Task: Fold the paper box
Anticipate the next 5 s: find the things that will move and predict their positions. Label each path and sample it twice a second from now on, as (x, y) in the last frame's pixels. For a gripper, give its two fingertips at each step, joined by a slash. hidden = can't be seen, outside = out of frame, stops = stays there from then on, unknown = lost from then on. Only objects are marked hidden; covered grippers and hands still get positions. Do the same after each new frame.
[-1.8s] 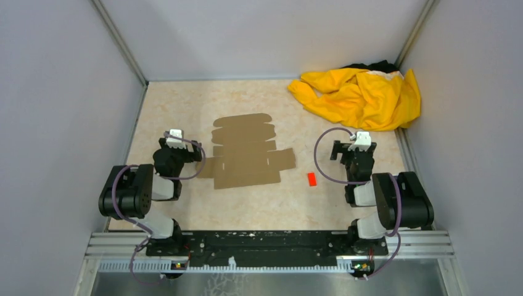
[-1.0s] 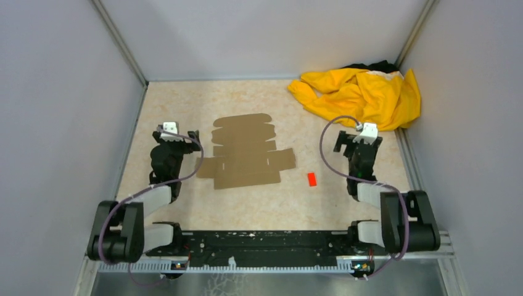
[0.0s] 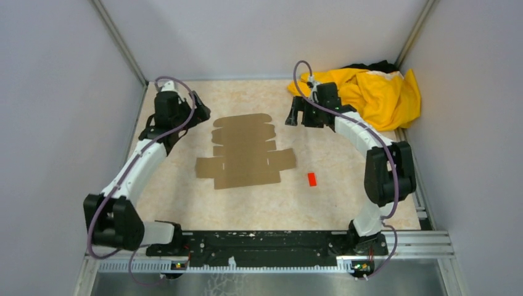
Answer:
robot's left gripper: (188, 118)/(208, 110) (200, 138)/(200, 138) (201, 151)/(201, 151) (203, 150)/(203, 150) (208, 148)/(208, 148) (209, 148)/(209, 148) (210, 147)/(210, 147) (213, 147)/(213, 147) stops
robot's right gripper: (287, 123)/(304, 124) (289, 136)/(293, 135) (286, 144)/(287, 144) (282, 143)/(283, 143) (278, 144)/(279, 144) (278, 145)/(279, 145) (280, 144)/(281, 143) (277, 143)/(278, 143) stops

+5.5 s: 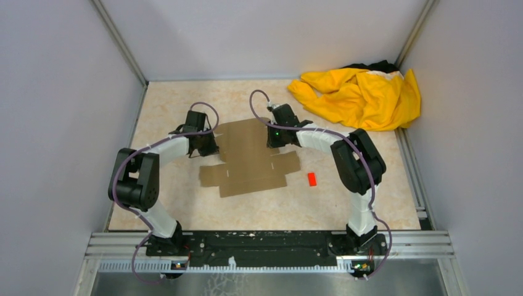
robot's left gripper: (219, 151)/(219, 151) (221, 151)/(221, 151) (223, 152)/(223, 152) (228, 153)/(228, 153) (234, 155)/(234, 155) (235, 153)/(235, 153) stops
robot's right gripper: (267, 145)/(268, 145) (266, 145)/(266, 145) (264, 149)/(264, 149) (263, 149)/(264, 149) (263, 148)/(263, 148) (266, 150)/(269, 149) (290, 153)/(292, 154) (284, 150)/(288, 150) (281, 148)/(284, 149) stops

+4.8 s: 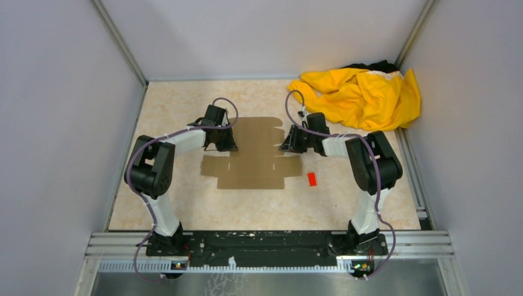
robot's right gripper: (279, 149)/(283, 149) (277, 147)/(281, 148) (267, 147)/(271, 147) (265, 152)/(268, 153) (274, 146)/(274, 146) (291, 156)/(291, 156) (287, 151)/(287, 151) (286, 152)/(286, 152) (286, 152)/(286, 152) (282, 150)/(283, 150) (274, 151)/(274, 151)

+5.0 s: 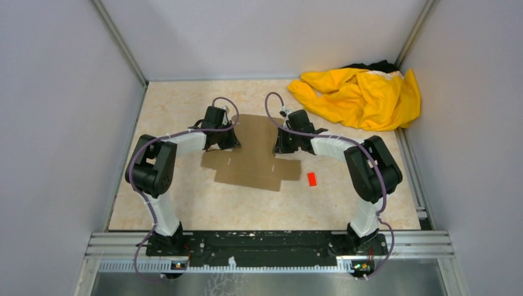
flat brown cardboard box blank: (252, 154) (253, 153) (254, 151) (253, 146) (251, 139) (251, 139) (251, 140) (251, 140) (251, 139) stops
robot's left gripper: (240, 146)/(240, 146) (240, 146)/(240, 146) (240, 145)/(240, 145) (240, 143)/(240, 143) (237, 135)/(237, 135) (237, 134)/(237, 134) (234, 114)/(235, 114) (245, 147)/(245, 147) stops
robot's right gripper: (274, 151)/(274, 151) (273, 152)/(273, 152) (272, 147)/(272, 147) (270, 143)/(270, 143) (266, 134)/(266, 134) (266, 133)/(266, 133) (271, 121)/(274, 121) (291, 163)/(293, 162) (291, 163)/(293, 163) (286, 162)/(288, 162) (283, 163)/(285, 163)

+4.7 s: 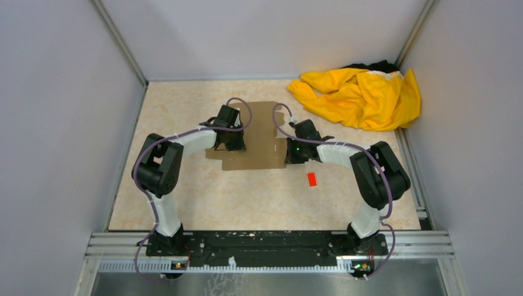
robot's right gripper: (285, 162)/(287, 162) (281, 163)/(283, 163) (277, 163)/(280, 163) (275, 163)/(278, 163) (268, 152)/(271, 152) (274, 153)/(277, 153) (293, 161)/(293, 161) (289, 161)/(289, 161) (283, 161)/(284, 161) (280, 164)/(280, 164) (278, 165)/(278, 165)

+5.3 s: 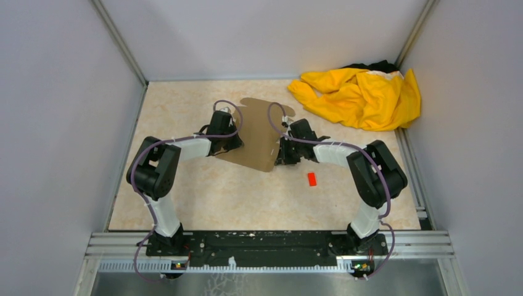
flat brown cardboard box blank: (256, 135) (256, 136) (258, 137) (259, 137) (259, 137) (257, 136) (252, 133) (245, 132) stops
robot's right gripper: (275, 163)/(276, 163) (269, 160)/(270, 160) (265, 160)/(266, 160) (264, 160)/(265, 160) (277, 172)/(278, 172) (278, 172)/(279, 172) (285, 155)/(286, 155) (282, 144)/(283, 143) (282, 150)/(284, 149) (279, 152)/(281, 152) (279, 153)/(281, 153)

